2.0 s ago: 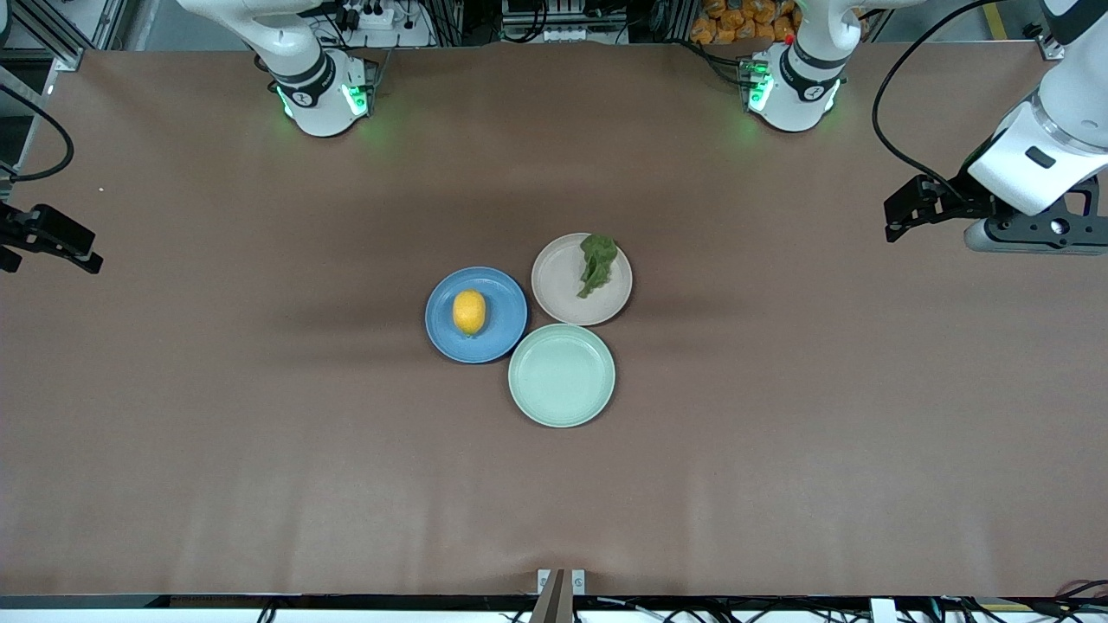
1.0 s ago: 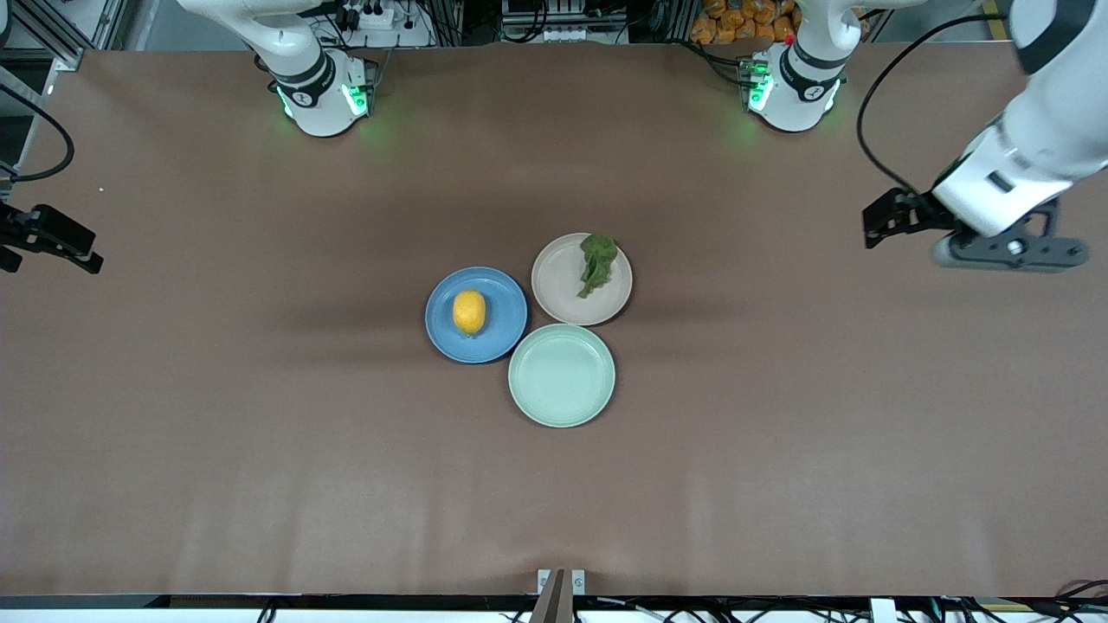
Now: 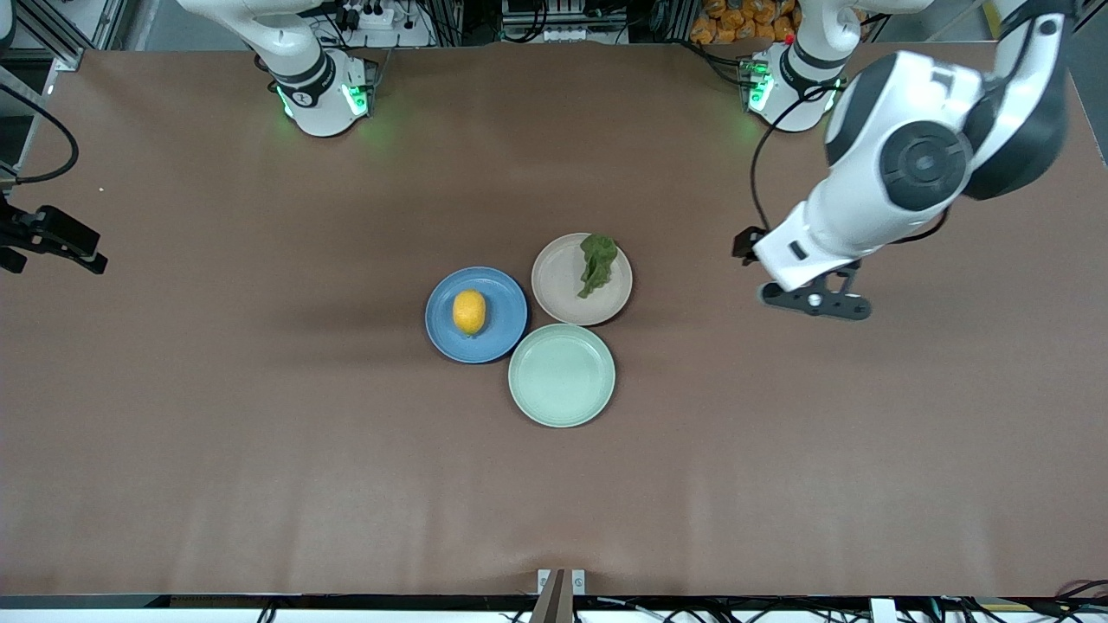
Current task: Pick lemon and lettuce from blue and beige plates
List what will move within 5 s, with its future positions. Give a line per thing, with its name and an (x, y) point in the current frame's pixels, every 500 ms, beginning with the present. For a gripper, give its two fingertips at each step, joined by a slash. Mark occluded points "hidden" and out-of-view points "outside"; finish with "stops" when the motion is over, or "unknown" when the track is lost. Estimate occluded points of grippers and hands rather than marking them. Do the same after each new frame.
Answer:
robot's left gripper: (748, 261)/(808, 271) (721, 272)/(780, 284) (703, 282)/(758, 293) (646, 284)/(698, 290) (605, 280)/(654, 282) (592, 270)/(638, 274) (585, 261)/(629, 266) (579, 252)/(621, 258) (581, 252)/(608, 255) (589, 253)/(590, 253) (585, 259)/(586, 259)
robot's right gripper: (27, 267)/(102, 268) (69, 275)/(142, 273) (145, 295)/(213, 287) (204, 308)/(266, 299) (281, 326)/(339, 318) (344, 334)/(398, 322) (391, 331)/(443, 319) (414, 331)/(463, 323) (426, 320)/(473, 314) (438, 314)/(484, 311) (441, 310)/(486, 308)

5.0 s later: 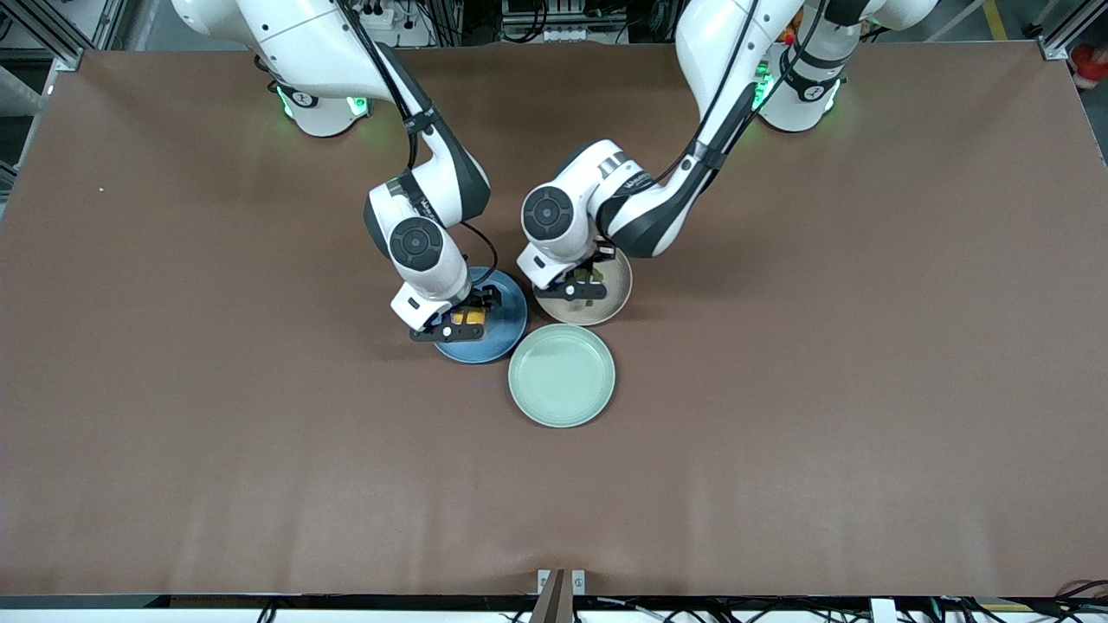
yellow lemon: (469, 311) (469, 311) (469, 311) (469, 311) (469, 311) (469, 311) (469, 311) (468, 313) (452, 327) (418, 347) (374, 360)
green lettuce leaf: (594, 267) hidden (673, 322) hidden hidden (786, 358) (788, 360) (784, 358) (768, 360) stops
robot's left gripper: (585, 260)/(587, 260) (618, 289)/(619, 289) (654, 313)/(655, 313) (691, 332)/(692, 332) (741, 352)/(742, 352) (774, 359)/(775, 359) (785, 360)/(787, 361) (771, 358)/(804, 363) (771, 362)/(822, 365) (773, 340)/(825, 342) (785, 301)/(834, 302)
robot's right gripper: (441, 310)/(486, 308) (445, 309)/(488, 307) (450, 306)/(493, 304) (452, 307)/(494, 306) (455, 309)/(494, 309) (462, 310)/(489, 312) (462, 310)/(487, 312) (460, 307)/(485, 309) (445, 314)/(472, 317) (410, 334)/(439, 337) (366, 349)/(394, 350)

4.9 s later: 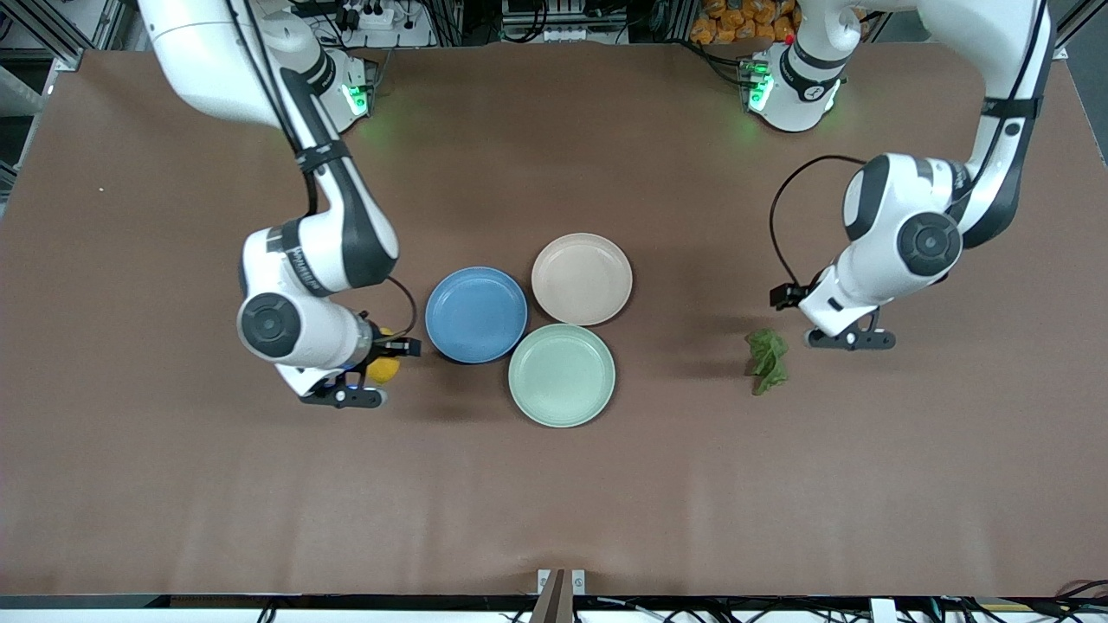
yellow lemon: (383, 360) (324, 362) (282, 360) (257, 355) (263, 345) (268, 342) stops
robot's left gripper: (780, 307)/(830, 308) (799, 286)/(849, 285) (802, 285)/(852, 283) (809, 278)/(860, 277) (827, 295)/(882, 294) (848, 296)/(908, 297) (860, 280)/(924, 281) (873, 261)/(941, 263) (890, 266)/(962, 269) (899, 273)/(973, 276) (894, 262)/(967, 265)
robot's right gripper: (374, 348)/(403, 349) (319, 352)/(348, 351) (273, 354)/(303, 351) (248, 348)/(277, 343) (254, 336)/(281, 331) (261, 336)/(287, 331) (266, 339)/(292, 334) (268, 342)/(294, 337) (256, 347)/(300, 339) (255, 351)/(298, 344) (235, 363)/(281, 355)

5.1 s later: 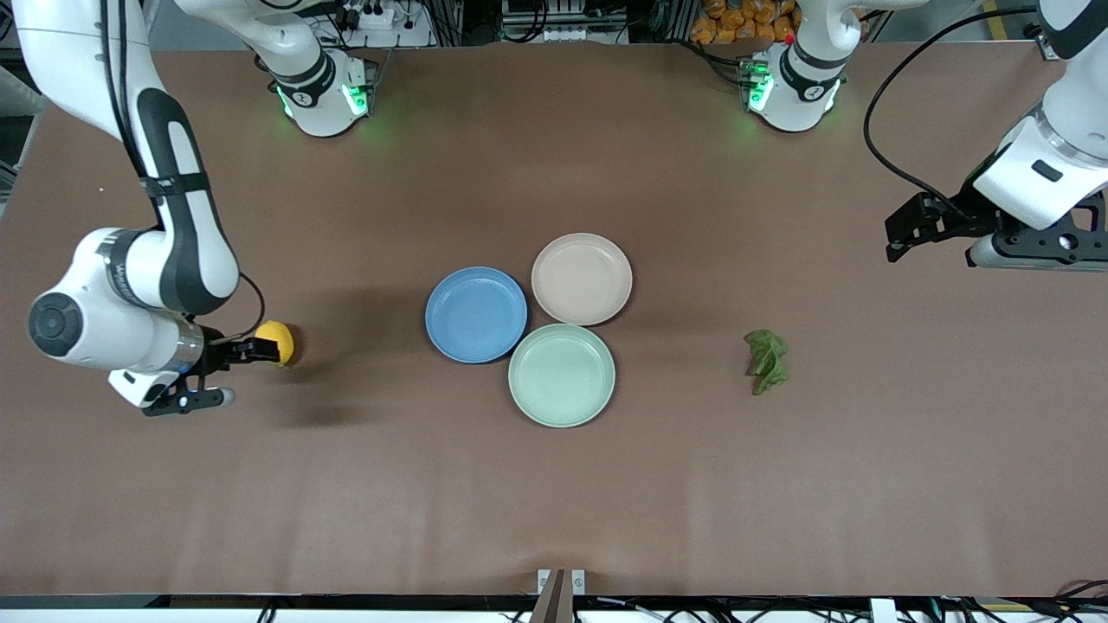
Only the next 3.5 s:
robot's left gripper: (892, 258)/(964, 261) (891, 249)/(964, 252) (890, 241)/(962, 245) (888, 237)/(960, 243) (888, 237)/(960, 243) (887, 237)/(959, 242) (885, 236)/(957, 242) (877, 236)/(947, 243)
robot's right gripper: (228, 365)/(275, 357) (203, 365)/(253, 357) (179, 342)/(234, 338) (168, 319)/(227, 313) (119, 283)/(185, 277) (74, 255)/(147, 249) (56, 239)/(129, 234) (55, 238)/(128, 234)

